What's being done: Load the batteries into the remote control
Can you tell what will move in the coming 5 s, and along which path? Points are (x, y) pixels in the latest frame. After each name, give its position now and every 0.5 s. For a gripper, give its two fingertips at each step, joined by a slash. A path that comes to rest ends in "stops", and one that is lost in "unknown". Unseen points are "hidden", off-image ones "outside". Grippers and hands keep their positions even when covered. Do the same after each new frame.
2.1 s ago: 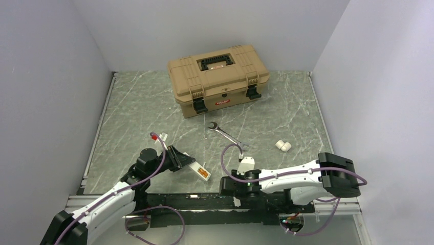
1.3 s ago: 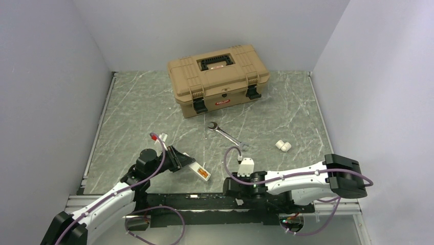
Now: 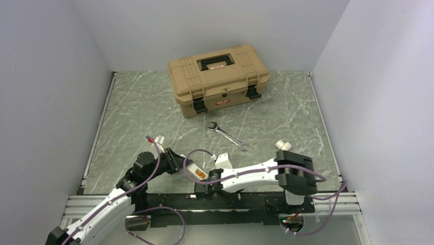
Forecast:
white battery cover: hidden hidden hidden (237, 196) (236, 195) hidden hidden hidden hidden (227, 175) (224, 169)
robot's right gripper: (238, 185)/(238, 185) (228, 188)/(235, 185) (235, 186)/(242, 185) (232, 191)/(242, 191) (232, 192)/(238, 191) (232, 190)/(236, 188) (224, 180)/(229, 178) (222, 182)/(230, 179) (231, 186)/(238, 184) (234, 179)/(242, 179) (233, 167)/(238, 167)

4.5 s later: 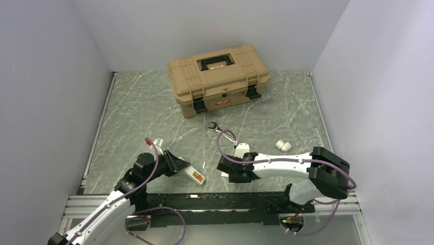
white battery cover: (227, 175) (224, 169) (221, 166) (218, 168) (218, 169) hidden hidden hidden hidden hidden hidden
robot's right gripper: (234, 178)/(243, 178) (232, 165)/(237, 165) (223, 156)/(228, 156) (213, 160)/(218, 159) (206, 165)/(215, 162) (214, 171)/(224, 166) (213, 175)/(220, 170) (212, 179)/(220, 173) (213, 179)/(222, 174) (216, 179)/(221, 176) (218, 178)/(222, 176)

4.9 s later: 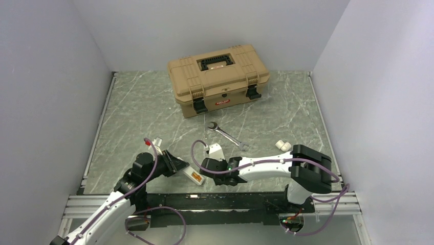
robot's right gripper: (218, 178)/(221, 176) (219, 180)/(230, 177) (205, 175)/(219, 173) (210, 174)/(223, 174) (214, 175)/(226, 175) (217, 175)/(225, 174) (217, 175)/(224, 174) (218, 175)/(223, 174) (228, 178)/(232, 176) (224, 181)/(228, 179) (217, 181)/(221, 177)

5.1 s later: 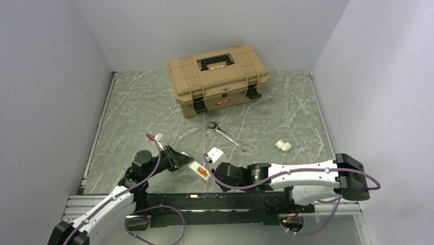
robot's right gripper: (216, 181)/(220, 177) (211, 180)/(214, 176) (210, 179)/(213, 175) (210, 178)/(214, 173) (211, 178)/(214, 173) (210, 179)/(213, 174) (210, 179)/(213, 174) (210, 180)/(214, 174) (208, 182)/(214, 171) (207, 172)/(216, 163) (216, 165)/(226, 166)

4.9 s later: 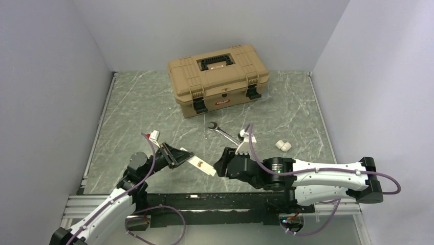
robot's right gripper: (215, 164)/(226, 164) (216, 166)/(227, 169) (214, 162)/(225, 165) (214, 160)/(222, 162) (212, 161)/(219, 163) (211, 163)/(221, 166) (210, 163)/(220, 166) (210, 162)/(219, 165) stops

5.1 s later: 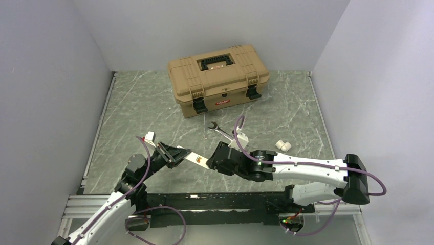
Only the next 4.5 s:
white battery cover: (207, 164) (207, 164) (206, 164) (204, 163) (203, 162) (202, 162) (201, 162) stops
robot's right gripper: (208, 162)/(216, 165) (207, 162)/(215, 165) (207, 162)/(215, 165) (206, 162)/(214, 164) (203, 162)/(211, 164) (203, 162)/(211, 164) (202, 161)/(210, 163) (201, 161)/(209, 162) stops

